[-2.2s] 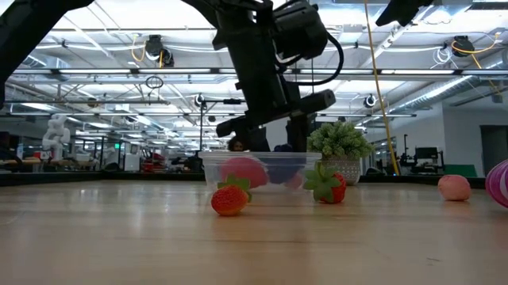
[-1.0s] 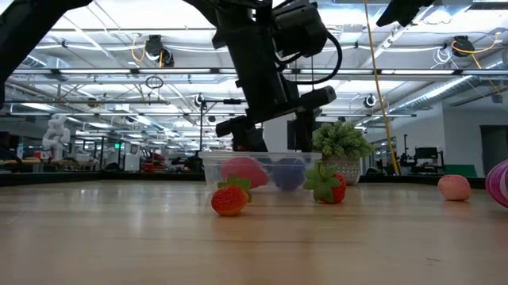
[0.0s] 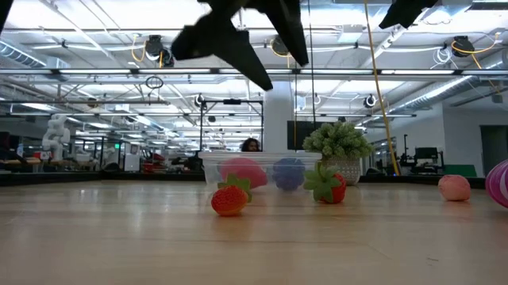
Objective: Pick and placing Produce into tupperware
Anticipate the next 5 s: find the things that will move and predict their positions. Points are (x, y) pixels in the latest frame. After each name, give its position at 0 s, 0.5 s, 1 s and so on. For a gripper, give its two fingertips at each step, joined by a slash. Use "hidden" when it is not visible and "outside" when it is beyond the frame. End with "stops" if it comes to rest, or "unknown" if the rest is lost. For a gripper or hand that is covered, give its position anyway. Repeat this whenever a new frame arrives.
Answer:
robot's left gripper: (272, 88)/(304, 65) (290, 50)/(320, 20) (316, 37)/(345, 3) (273, 34)/(300, 5) (238, 21)/(239, 20) (256, 21)/(265, 10) (269, 16)/(277, 5) (206, 76)/(212, 73) (120, 92)/(121, 91) (171, 118)/(171, 118) (227, 133)/(227, 133)

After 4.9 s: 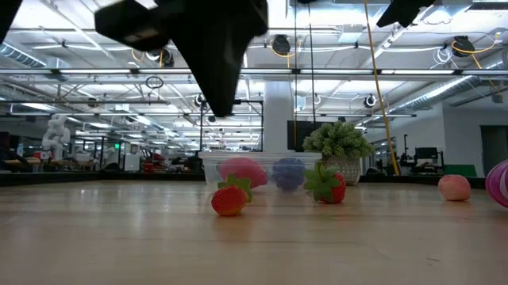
small red strawberry: (231, 196) (231, 196) (231, 196) (231, 196) (231, 196) (231, 196) (240, 198) (252, 199) (262, 198) stops
robot's left gripper: (222, 114)/(222, 114) (231, 137)/(231, 137) (230, 137)/(233, 136) (228, 138)/(253, 134) (229, 138)/(259, 134) (226, 160)/(258, 157) (217, 183)/(249, 183) (226, 203)/(259, 202) (239, 202)/(271, 201) (236, 203)/(269, 202) (228, 202)/(262, 200)

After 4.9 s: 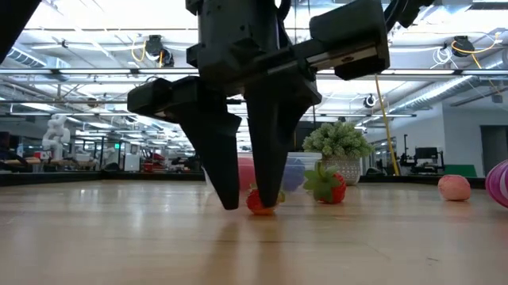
robot's left gripper: (230, 205)/(264, 203) (283, 150)/(317, 140) (266, 155)/(298, 146) (255, 157)/(286, 151) (251, 160)/(280, 155) (261, 157)/(290, 152) (251, 160)/(284, 154) (243, 161)/(292, 153) (244, 161)/(297, 150) (242, 171)/(299, 162) (238, 183)/(295, 175)

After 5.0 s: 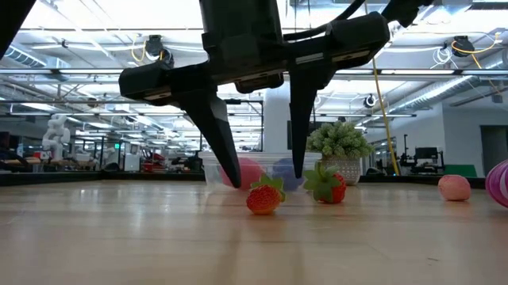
small red strawberry: (265, 196) (265, 196) (268, 196) (277, 197) (279, 197) (278, 197) (277, 196) (276, 196) (275, 196) (274, 196) (276, 183)
robot's left gripper: (238, 183)/(295, 175) (238, 198)/(297, 190) (239, 199)/(298, 191) (256, 197)/(298, 190) (259, 196)/(294, 191) (252, 197)/(300, 190) (251, 211)/(300, 205) (249, 211)/(298, 205) (259, 210)/(292, 206) (260, 210)/(291, 206) (261, 193)/(293, 188)

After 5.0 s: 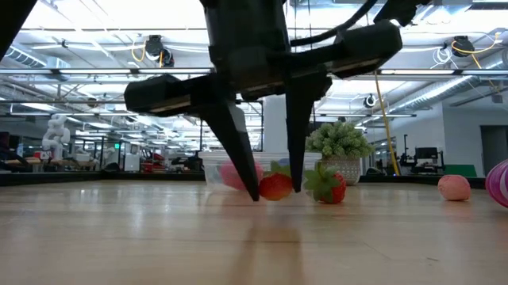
small red strawberry: (276, 183) (278, 130) (276, 112) (272, 117) (272, 128) (273, 143) (272, 154) (271, 156) (270, 182) stops
pink lemon-shaped fruit: (243, 173) (243, 173) (243, 173) (243, 173) (243, 173) (243, 173) (243, 173) (243, 173) (228, 173) stops
robot's left gripper: (261, 193)/(293, 188) (266, 122)/(291, 116) (268, 121)/(286, 117) (265, 123)/(281, 120) (262, 134)/(278, 132) (267, 149)/(283, 147) (266, 160)/(282, 159) (263, 162)/(280, 161) (252, 169)/(277, 168) (253, 163)/(278, 161) (267, 145)/(278, 144)

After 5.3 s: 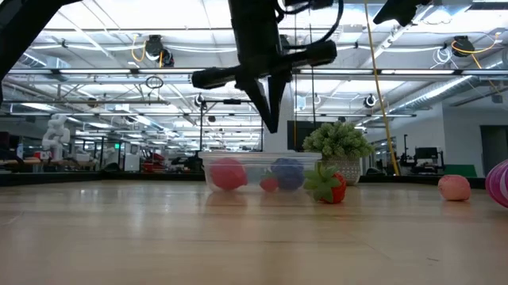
robot's left gripper: (273, 132)/(274, 131) (286, 94)/(288, 94) (334, 26)/(339, 21) outside outside (366, 9)/(376, 0) (377, 83)/(387, 78) (360, 114)/(379, 104) (338, 130)/(375, 113) (325, 137)/(357, 125) (320, 167)/(353, 161)

